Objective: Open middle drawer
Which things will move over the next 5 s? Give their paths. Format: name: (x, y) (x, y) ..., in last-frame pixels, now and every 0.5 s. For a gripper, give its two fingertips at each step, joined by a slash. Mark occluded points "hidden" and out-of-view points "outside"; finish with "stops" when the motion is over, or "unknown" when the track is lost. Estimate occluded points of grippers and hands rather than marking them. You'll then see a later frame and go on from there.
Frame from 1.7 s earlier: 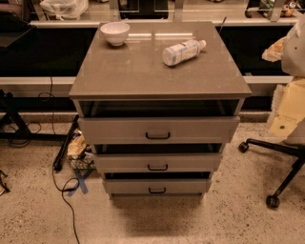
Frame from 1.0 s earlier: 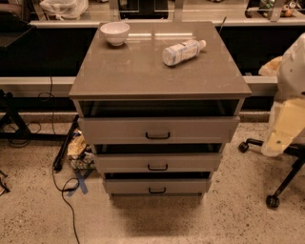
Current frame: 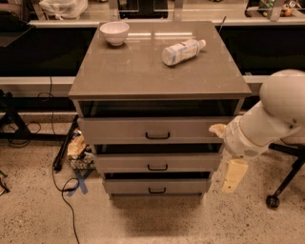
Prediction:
robot gripper: (210, 129)/(227, 191) (211, 133)/(224, 194) (210, 145)/(219, 201) (208, 156)/(213, 207) (203, 157)/(208, 206) (193, 155)/(197, 203) (188, 150)/(190, 195) (186, 145)/(186, 187) (184, 148)/(182, 181) (188, 151)/(185, 174) (188, 153)/(186, 171)

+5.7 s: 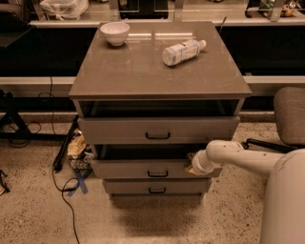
robot gripper: (188, 155)/(186, 170) (188, 157)/(186, 171) (188, 158)/(186, 173) (188, 159)/(186, 174) (189, 160)/(187, 175) (189, 161)/(187, 176) (189, 162)/(187, 178) (189, 163)/(187, 181) (189, 164)/(186, 183) (192, 155)/(195, 193) (194, 157)/(198, 195)

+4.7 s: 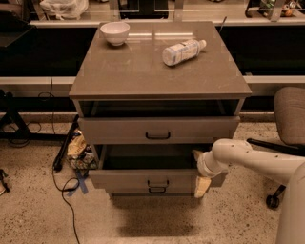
gray drawer with black handle: (157, 167) (157, 167) (157, 167) (157, 170) (157, 173) (157, 174) stops
robot gripper: (193, 152)/(197, 196) (194, 159)/(199, 194) (196, 165)/(198, 188) (201, 170)/(201, 186) (203, 175)/(203, 192) (203, 178)/(203, 194) (203, 182)/(203, 197) (203, 180)/(205, 201) (205, 175)/(210, 211) (202, 173)/(211, 218) (197, 177)/(208, 219)

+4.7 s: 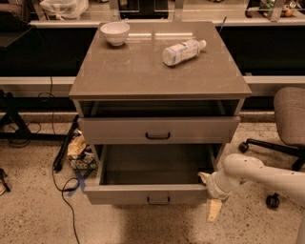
gray drawer with black handle: (157, 176) (157, 177) (158, 180) (158, 183) (158, 185) stops
robot gripper: (199, 174)/(210, 220) (195, 179)/(207, 219) (195, 186)/(203, 217) (196, 195)/(200, 214) (198, 199)/(200, 215) (199, 201)/(202, 217) (199, 202)/(202, 218) (200, 200)/(204, 221) (201, 193)/(211, 231) (208, 183)/(221, 234) (225, 165)/(236, 224)

